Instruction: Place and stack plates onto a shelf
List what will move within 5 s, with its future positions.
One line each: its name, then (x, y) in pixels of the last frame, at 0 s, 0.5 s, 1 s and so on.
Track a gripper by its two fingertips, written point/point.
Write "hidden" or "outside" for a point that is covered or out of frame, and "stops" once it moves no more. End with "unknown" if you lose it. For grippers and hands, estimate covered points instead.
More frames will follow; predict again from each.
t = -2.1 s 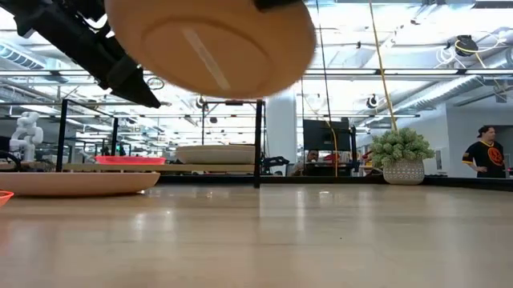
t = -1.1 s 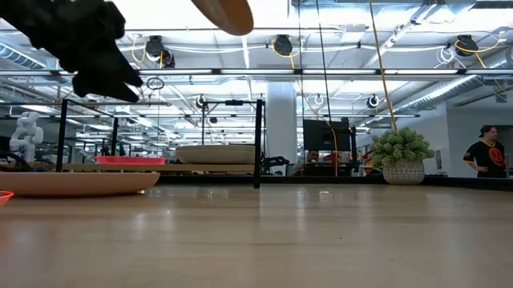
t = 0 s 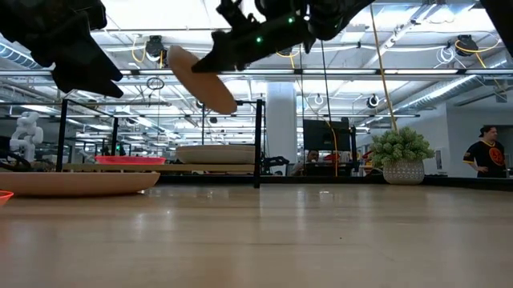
peach plate: (202, 80) (209, 108) (217, 123) (218, 132) (220, 149) stops
robot's left gripper: (122, 94)/(121, 78) (122, 95)/(120, 78) (122, 94)/(120, 78) (122, 94)/(120, 78) (120, 98)/(118, 83) (113, 117)/(111, 106) (112, 117)/(109, 104) (113, 117)/(109, 106) stops
robot's right gripper: (195, 69)/(195, 69) (200, 96)/(200, 96) (210, 114)/(210, 114) (210, 115)/(210, 114) (208, 113)/(211, 112) (219, 62)/(220, 64) (256, 77)/(258, 76) (285, 86)/(285, 86) (277, 110)/(277, 110) (262, 132)/(262, 132) (264, 138)/(264, 138)

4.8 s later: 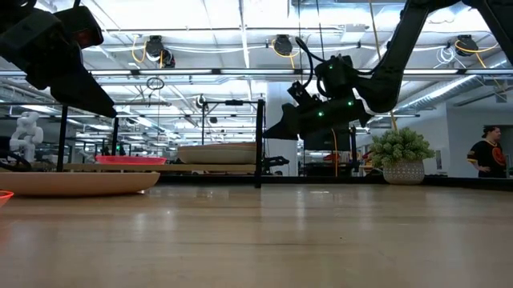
robot's left gripper: (116, 115)/(112, 105) (116, 115)/(112, 105) (117, 114)/(113, 105) (117, 114)/(113, 105) (117, 114)/(113, 105) (113, 114)/(107, 104) (102, 100)/(80, 84) outside outside outside outside
robot's right gripper: (263, 135)/(263, 135) (264, 138)/(264, 138) (258, 138)/(258, 138) (260, 141)/(260, 141) (262, 139)/(262, 139) (281, 106)/(281, 106) (330, 93)/(330, 93) (334, 85)/(334, 85) (331, 78)/(331, 78) stops

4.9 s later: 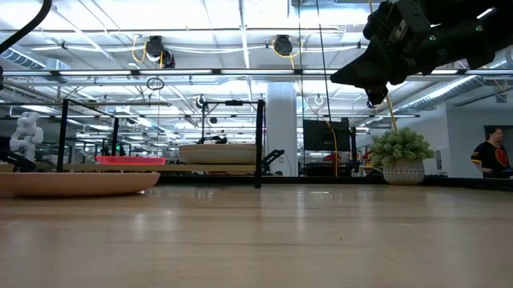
translucent orange plate: hidden hidden (28, 107) (129, 57) (156, 63) (165, 77) (149, 104) (141, 124) (139, 130) (137, 135) (133, 149)
robot's left gripper: outside outside (31, 108)/(31, 108) (142, 60)/(142, 60) (161, 39)/(161, 39) (148, 56)/(148, 56) (135, 85)/(135, 85) (126, 103)/(126, 103) (124, 105)/(124, 105) (126, 111)/(126, 111) (126, 113)/(128, 115)
robot's right gripper: (331, 78)/(331, 78) (331, 77)/(331, 77) (332, 65)/(332, 65) (332, 65)/(332, 65) stops

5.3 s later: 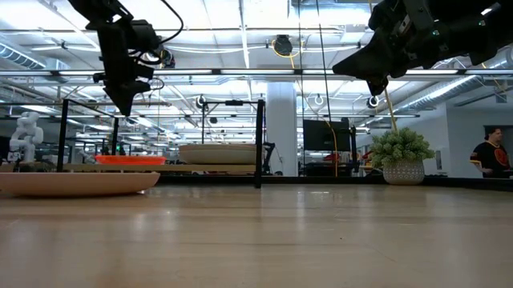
peach plate: (74, 183) (74, 183) (74, 183) (74, 183) (74, 183) (74, 183) (74, 183) (82, 177) (105, 144) (143, 99) (172, 83)
robot's left gripper: (123, 114)/(126, 115) (142, 113)/(144, 113) (156, 83)/(157, 82) (111, 120)/(109, 119) (92, 149)/(76, 146) (55, 165)/(37, 165) (44, 186)/(25, 188) (45, 181)/(43, 181) (66, 135)/(64, 135) (101, 88)/(100, 88) (145, 64)/(144, 64)

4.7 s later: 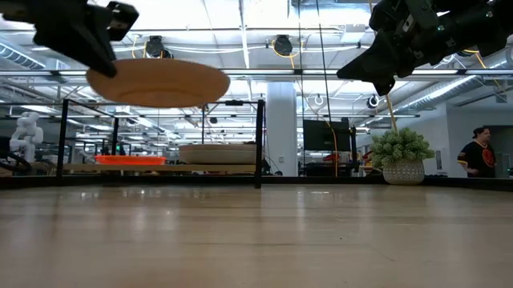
peach plate: (158, 82) (180, 84) (195, 91) (205, 93) (208, 92) (212, 86) (212, 86) (211, 88) (223, 88) (219, 74) (220, 83)
robot's left gripper: (117, 75)/(116, 75) (154, 72)/(153, 73) (175, 88)/(174, 88) (188, 89)/(188, 89) (186, 85)/(185, 85) (184, 80)/(183, 80) (183, 81)/(182, 81) (181, 82)/(181, 82) (191, 82)/(188, 84) (189, 51)/(191, 56) (187, 35)/(192, 32)
robot's right gripper: (338, 74)/(338, 74) (338, 74)/(338, 74) (339, 76)/(339, 76) (339, 76)/(339, 76) (321, 42)/(321, 44) (233, 29)/(234, 31) (221, 67)/(221, 68) (224, 76)/(224, 76) (225, 79)/(225, 79) (218, 66)/(218, 66) (217, 71)/(217, 71)

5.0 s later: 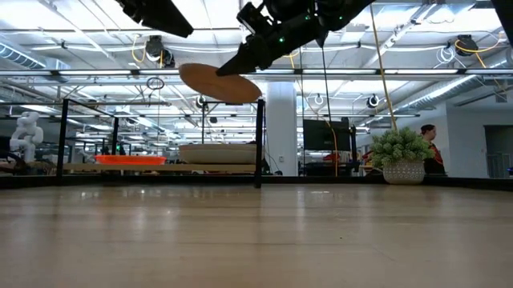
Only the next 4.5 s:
peach plate: (220, 83) (219, 108) (219, 126) (220, 131) (225, 141) stops
robot's left gripper: (187, 35)/(192, 32) (183, 26)/(184, 19) (183, 25)/(184, 18) (181, 28)/(182, 21) (165, 60)/(169, 56) (131, 124)/(130, 125) (91, 172)/(92, 173) (93, 170)/(95, 171) (103, 167)/(104, 168) (111, 171)/(112, 172)
robot's right gripper: (217, 71)/(217, 71) (214, 102)/(214, 102) (216, 119)/(216, 119) (216, 119)/(217, 119) (219, 77)/(219, 78) (266, 83)/(265, 85) (277, 126)/(277, 126) (275, 142)/(275, 142) (268, 132)/(268, 132) (270, 126)/(270, 126)

